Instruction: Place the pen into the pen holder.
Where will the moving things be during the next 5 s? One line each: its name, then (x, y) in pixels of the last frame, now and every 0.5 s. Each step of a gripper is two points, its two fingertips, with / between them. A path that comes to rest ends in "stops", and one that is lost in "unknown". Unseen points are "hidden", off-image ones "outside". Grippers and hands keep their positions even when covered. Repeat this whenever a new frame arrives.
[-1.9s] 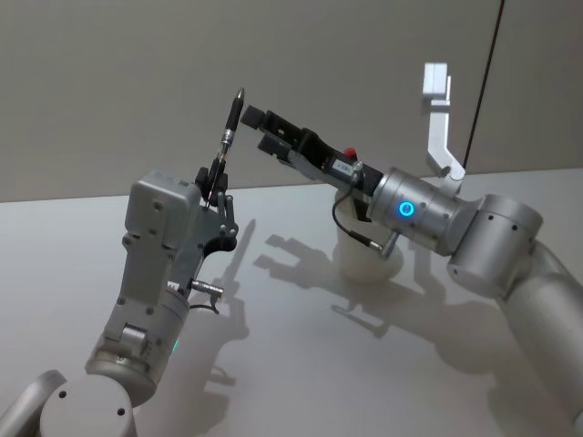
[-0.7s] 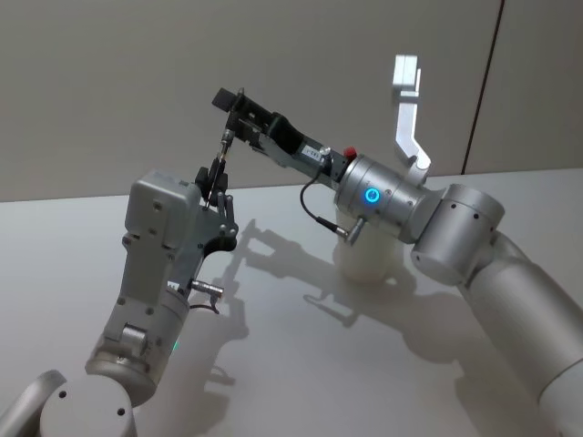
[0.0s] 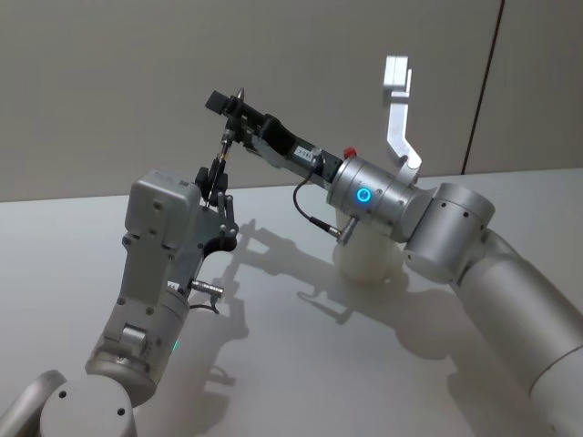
black ballpoint pen: (224, 150) (224, 150) (224, 150) (224, 151) (224, 151) (235, 117) (257, 80) (318, 75) (382, 103) (444, 112) (479, 110)
robot's left gripper: (206, 176)/(219, 180) (206, 176)/(219, 180) (206, 176)/(219, 180) (206, 176)/(219, 180) (196, 170)/(231, 181) (180, 165)/(246, 186) (163, 165)/(233, 185) (100, 152)/(174, 168) (64, 144)/(141, 157) (53, 142)/(130, 154) (50, 141)/(127, 154)
robot's right gripper: (212, 98)/(231, 125) (214, 105)/(225, 120) (220, 111)/(223, 116) (221, 112)/(224, 116) (221, 112)/(224, 117) (223, 85)/(226, 89) (254, 30)/(259, 34) (317, 35)/(323, 37) (381, 68)/(389, 68) (440, 80)/(450, 77) (479, 71)/(490, 67)

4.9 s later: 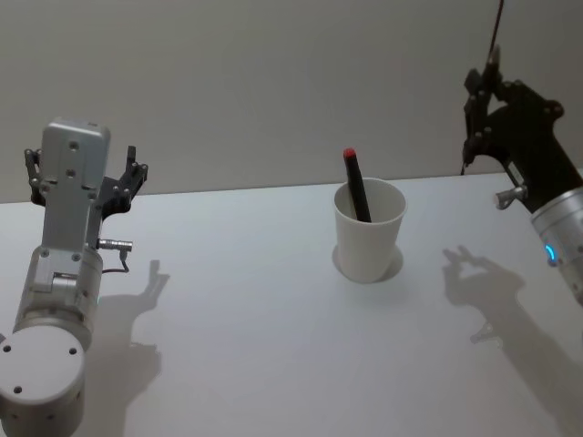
black ballpoint pen: (479, 110) (477, 111) (443, 122) (409, 133) (383, 159) (371, 209) stops
robot's left gripper: (50, 141)/(128, 154) (49, 141)/(126, 153) (49, 141)/(126, 153) (49, 141)/(126, 153) (49, 141)/(126, 153) (49, 141)/(126, 153) (49, 141)/(126, 153) (49, 141)/(126, 153) (80, 140)/(153, 155) (176, 145)/(240, 167) (240, 153)/(299, 183)
robot's right gripper: (474, 74)/(485, 70) (468, 74)/(480, 69) (428, 94)/(439, 89) (387, 103)/(398, 98) (365, 115)/(380, 107) (346, 125)/(386, 103) (372, 103)/(437, 71) (463, 71)/(538, 44) (577, 53)/outside outside (519, 139)/outside

